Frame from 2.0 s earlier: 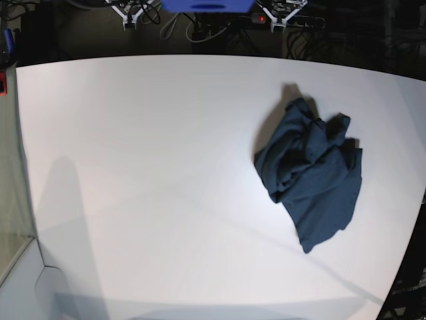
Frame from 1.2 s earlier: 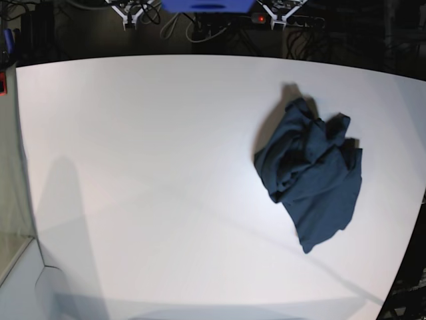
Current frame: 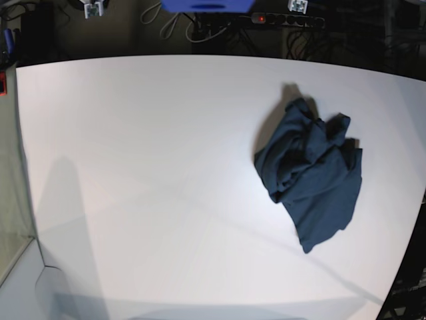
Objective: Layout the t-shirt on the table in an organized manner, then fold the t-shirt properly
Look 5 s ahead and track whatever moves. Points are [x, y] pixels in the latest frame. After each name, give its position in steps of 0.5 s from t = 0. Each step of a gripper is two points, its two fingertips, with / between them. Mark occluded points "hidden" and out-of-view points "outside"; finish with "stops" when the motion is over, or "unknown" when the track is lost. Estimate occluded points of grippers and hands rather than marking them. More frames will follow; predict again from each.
dark blue t-shirt: [313, 174] [313, 174] [313, 174] [313, 174] [314, 173] [317, 171] [341, 153] [342, 152] [337, 154] [335, 157] [331, 157]
robot's left gripper: outside [303, 46]/[303, 46] [349, 86]/[349, 86] [378, 124]/[359, 135] [350, 125]/[331, 135] [345, 130]/[344, 130] [395, 131]/[394, 132] [396, 118]/[395, 119] [362, 124]/[361, 125] [347, 132]/[346, 133] [345, 120]/[344, 120]
robot's right gripper: [103, 13]/[102, 13] [104, 76]/[103, 76] [128, 115]/[126, 116] [151, 126]/[135, 129] [150, 127]/[133, 131] [148, 135]/[132, 138] [201, 176]/[184, 182] [256, 193]/[243, 201] [261, 209]/[243, 214] [319, 166]/[302, 178] [314, 137]/[299, 149]

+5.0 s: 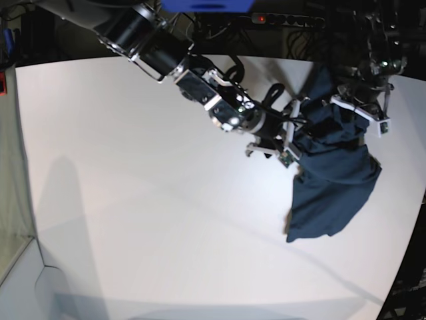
dark blue t-shirt: [331, 157] [319, 159] [290, 163] [262, 165] [242, 165] [244, 161] [234, 165] [246, 166] [254, 165] [254, 165] [253, 162]
robot's left gripper: [345, 120]/[344, 120] [355, 120]/[354, 121] [316, 123]/[315, 123] [317, 116]/[296, 122] [327, 170]/[308, 184] [291, 190]/[272, 202] [313, 175]/[311, 176] [352, 173]/[351, 174] [353, 163]/[352, 164] [353, 160]/[351, 161] [351, 150]/[350, 151]
robot's right gripper: [314, 137]/[299, 149] [302, 159]/[299, 161] [230, 188]/[227, 189] [214, 178]/[211, 179] [189, 171]/[186, 172] [189, 161]/[186, 162] [165, 186]/[162, 187] [128, 231]/[127, 231] [159, 164]/[156, 165] [205, 155]/[179, 165] [206, 161]/[206, 161]

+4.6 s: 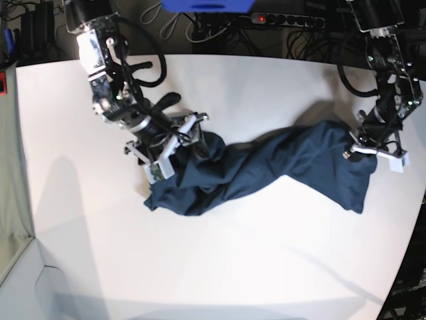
dark blue t-shirt: [254, 165] [252, 161] [251, 157] [267, 163] [276, 162] [276, 162] [278, 162] [279, 163] stops
robot's left gripper: [352, 160]/[351, 161] [352, 149]/[350, 150] [369, 185]/[367, 186] [384, 206]/[383, 207] [369, 166]/[368, 167] [388, 163]/[375, 179] [312, 152]/[289, 159] [268, 153]/[239, 143] [270, 149]/[241, 139] [261, 141]/[246, 135] [263, 155]/[262, 155]
robot's right gripper: [205, 158]/[180, 166] [208, 161]/[207, 161] [193, 111]/[192, 112] [155, 111]/[154, 111] [174, 116]/[171, 117] [183, 113]/[169, 121] [180, 117]/[167, 125] [178, 120]/[164, 128] [178, 120]/[164, 128] [178, 120]/[164, 128] [184, 133]/[171, 142]

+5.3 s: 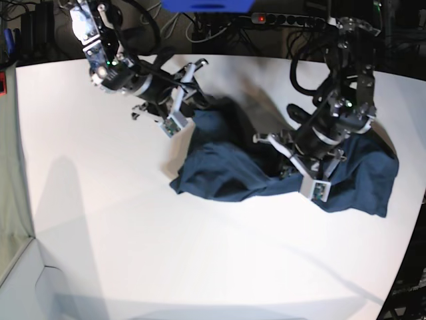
dark blue t-shirt: [283, 164] [289, 164] [294, 161] [266, 160] [242, 159] [236, 164] [233, 161] [233, 160] [233, 160] [233, 159] [229, 160]
robot's left gripper: [276, 174]/[275, 173] [313, 172]/[312, 172] [323, 140]/[322, 140] [309, 110]/[308, 109] [241, 100]/[239, 99] [209, 100]/[199, 91] [255, 134]/[220, 114] [386, 155]/[359, 166] [383, 138]/[359, 152] [359, 138]/[335, 151] [328, 154]/[300, 164]
robot's right gripper: [206, 105]/[193, 114] [207, 122]/[195, 128] [183, 157]/[181, 158] [120, 222]/[118, 222] [113, 217]/[101, 219] [96, 207]/[78, 210] [131, 157]/[105, 162] [182, 98]/[157, 109] [193, 75]/[170, 86] [194, 80]/[193, 81] [175, 102]/[173, 103]

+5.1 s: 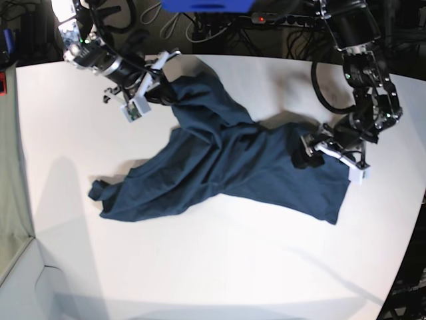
dark blue t-shirt: [228, 161] [227, 161] [226, 161] [225, 162] [225, 162] [225, 162] [224, 163] [224, 171] [227, 172] stops
robot's left gripper: [325, 155]/[297, 164] [321, 175]/[295, 186] [302, 195]/[301, 196] [322, 220]/[322, 221] [364, 166]/[350, 172] [347, 157]/[332, 161] [334, 161]/[333, 161] [367, 225]/[366, 226] [357, 188]/[356, 189] [367, 203]/[362, 206] [382, 157]/[377, 160]
robot's right gripper: [174, 102]/[173, 103] [174, 100]/[173, 101] [174, 102]/[173, 103] [163, 108]/[162, 108] [163, 108]/[161, 108] [162, 108]/[161, 109] [162, 112]/[160, 113] [139, 129]/[137, 129] [119, 143]/[118, 143] [118, 142]/[117, 142] [120, 137]/[118, 137]

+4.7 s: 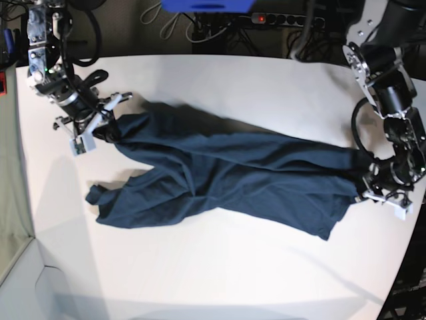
dark blue t-shirt: [226, 175] [227, 174] [228, 173] [228, 173] [228, 172] [231, 171] [235, 169] [234, 161] [234, 152] [234, 147] [234, 145]
robot's left gripper: [366, 193]/[360, 196] [381, 155]/[376, 159] [382, 147]/[364, 161] [369, 162]/[354, 168] [372, 165]/[358, 172] [366, 161]/[365, 161] [374, 144]/[374, 144] [402, 133]/[402, 134] [388, 117]/[388, 117] [395, 127]/[389, 128] [420, 178]/[408, 185]
robot's right gripper: [118, 142]/[117, 142] [127, 134]/[125, 135] [130, 133]/[129, 133] [130, 133]/[128, 134] [130, 130]/[129, 130] [130, 130]/[128, 131] [129, 132]/[128, 132] [107, 133]/[106, 133] [100, 98]/[99, 99] [108, 87]/[92, 104] [84, 127]/[63, 140]

